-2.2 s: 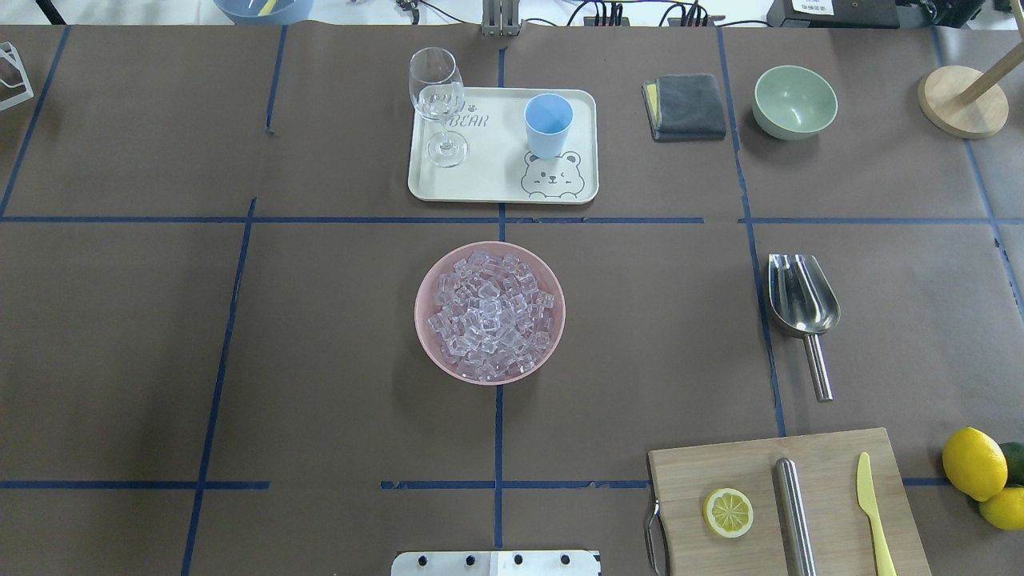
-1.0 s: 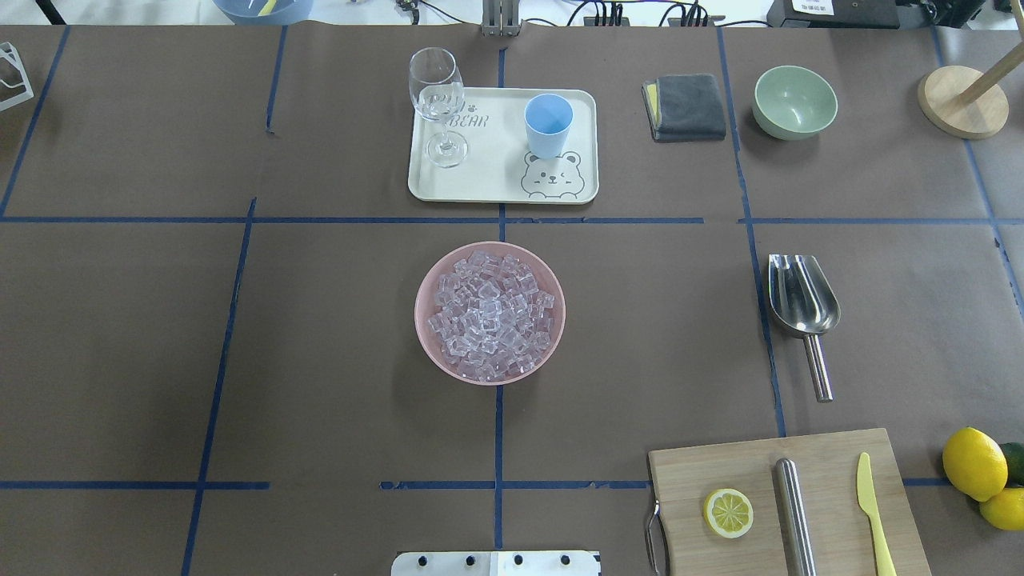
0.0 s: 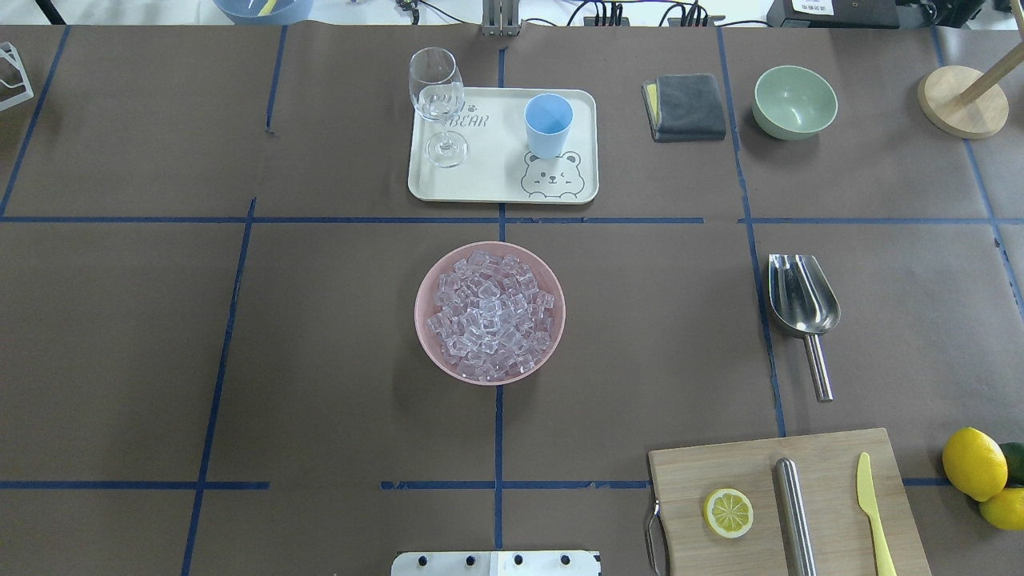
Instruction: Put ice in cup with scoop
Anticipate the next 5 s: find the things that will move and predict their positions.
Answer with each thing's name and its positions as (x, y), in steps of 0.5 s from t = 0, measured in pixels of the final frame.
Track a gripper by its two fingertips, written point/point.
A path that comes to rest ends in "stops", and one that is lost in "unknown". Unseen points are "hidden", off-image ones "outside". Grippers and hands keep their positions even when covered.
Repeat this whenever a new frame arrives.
robot's left gripper: outside (97, 96)/(115, 153) (236, 175)/(239, 234) (330, 240)/(326, 299) (375, 276)/(372, 333) (411, 298)/(410, 355) (420, 302)/(417, 359) (422, 301)/(420, 358) (423, 296)/(423, 353) stops
robot's right gripper: outside outside (995, 224)/outside (925, 251)/(985, 246) (859, 285)/(921, 284) (829, 306)/(892, 307) (823, 312)/(886, 313) (793, 333)/(857, 338) (779, 356)/(843, 362) (785, 368)/(843, 373) (795, 376)/(829, 378)

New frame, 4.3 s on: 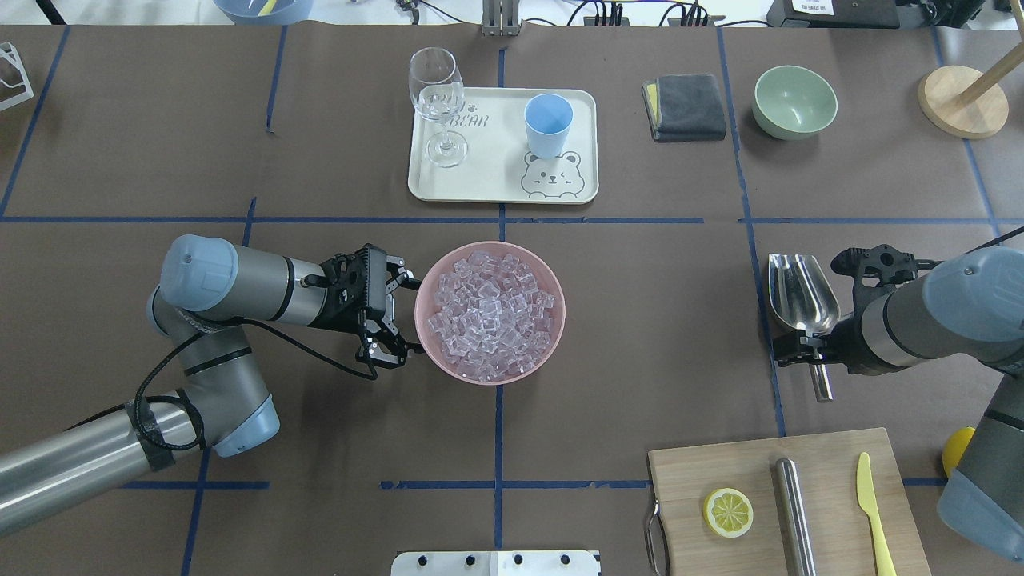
metal ice scoop: (805, 312) (805, 312) (805, 312) (795, 309) (770, 290) (755, 284) (729, 280) (664, 306) (630, 329) (586, 336) (555, 341)
robot's right gripper: (782, 363)/(845, 369) (789, 372)/(839, 376) (806, 381)/(820, 382) (802, 379)/(816, 379) (792, 364)/(805, 360) (794, 355)/(806, 347) (779, 352)/(790, 343) (732, 367)/(743, 355) (716, 388)/(725, 373) (687, 387)/(697, 371) (650, 386)/(660, 370)

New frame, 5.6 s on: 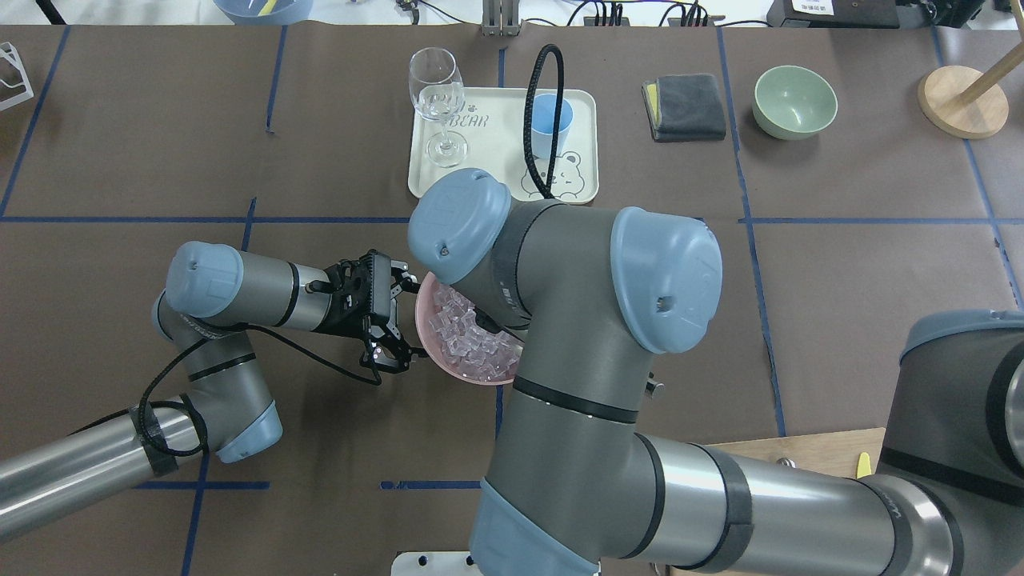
metal ice scoop: hidden hidden hidden hidden hidden (496, 333) (501, 326) (511, 314) (526, 288) (559, 221) (595, 176)
robot's right gripper: (635, 393)/(644, 378) (618, 394)/(627, 378) (606, 399)/(614, 384) (588, 394)/(596, 380) (580, 391)/(588, 377) (576, 387)/(584, 373) (593, 385)/(601, 371) (597, 381)/(606, 368) (596, 363)/(607, 350) (620, 302)/(633, 292) (652, 242)/(665, 233)

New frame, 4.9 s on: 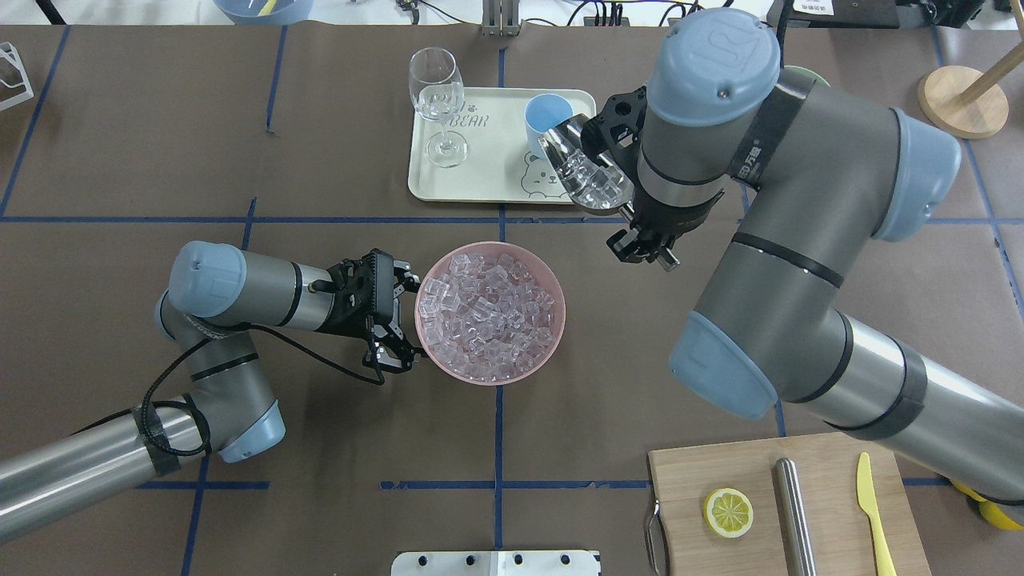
metal ice scoop: (595, 176) hidden hidden hidden hidden (595, 96) (596, 96) (601, 95) (613, 92) (643, 89) (733, 138)
robot's right gripper: (647, 256)/(660, 247) (660, 199)/(673, 190) (663, 173)/(674, 163) (666, 164)/(677, 154) (669, 147)/(680, 137) (672, 140)/(682, 129) (673, 139)/(683, 128) (672, 136)/(682, 126) (677, 132)/(688, 122) (698, 136)/(713, 127) (766, 210)/(785, 206)

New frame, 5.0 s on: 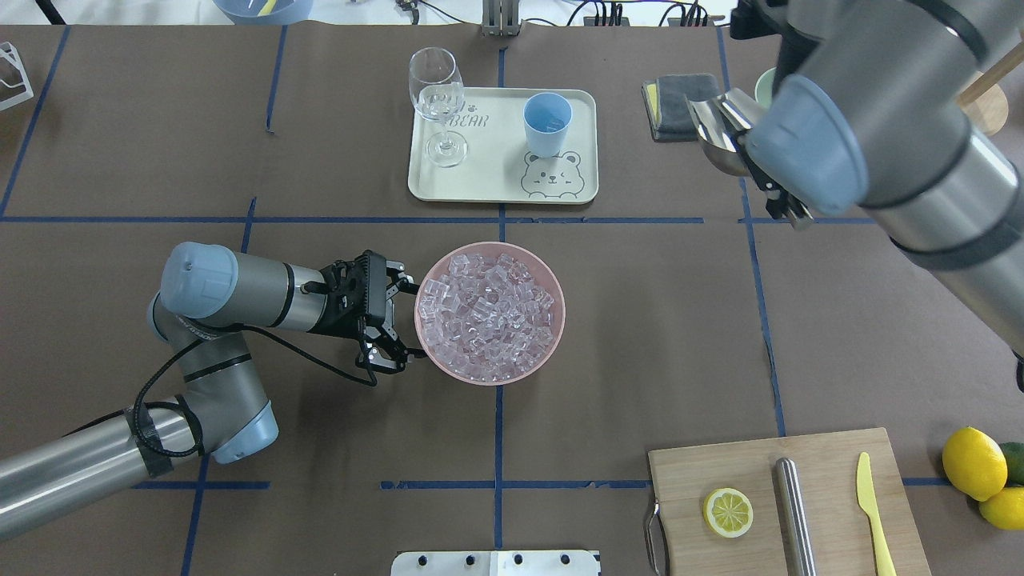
metal ice scoop: (738, 141) (815, 217) (831, 278) (823, 312) (815, 326) stops
robot's left gripper: (423, 298)/(423, 355) (423, 298)/(423, 355) (423, 299)/(423, 356) (423, 299)/(423, 356) (422, 300)/(422, 357) (422, 300)/(422, 357) (422, 300)/(422, 357) (422, 300)/(423, 357) (417, 298)/(418, 355) (406, 293)/(407, 350) (349, 243)/(359, 296)
robot's right gripper: (771, 214)/(789, 210) (834, 304)/(853, 303) (845, 362)/(862, 362) (823, 390)/(838, 390) (816, 400)/(830, 401) (815, 403)/(829, 403) (793, 392)/(846, 393) (809, 339)/(873, 339) (927, 283)/(992, 268) outside outside

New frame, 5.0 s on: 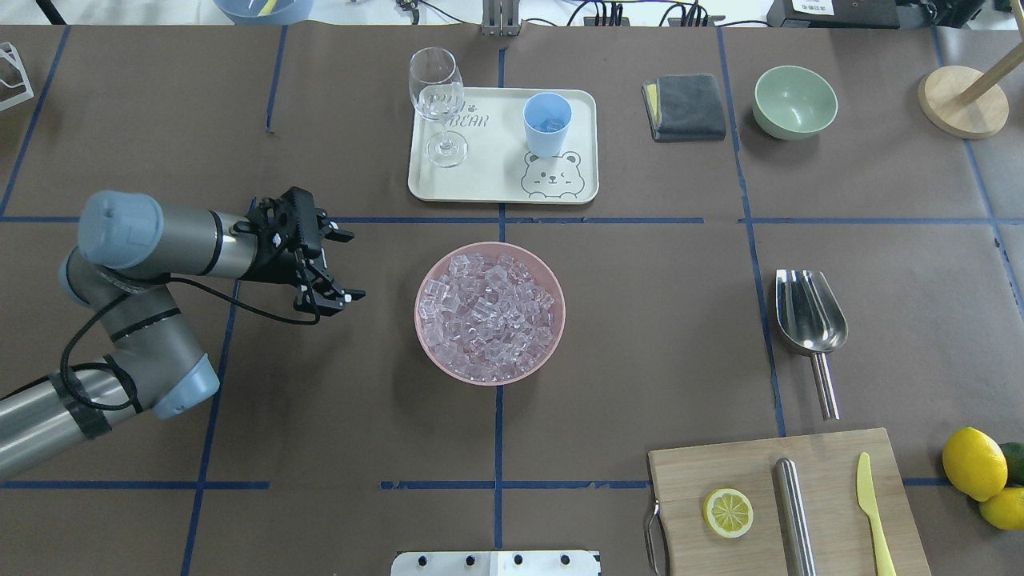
robot's left gripper: (346, 239)/(357, 292) (255, 163)/(280, 211) (69, 89)/(117, 128) outside outside outside outside outside stops

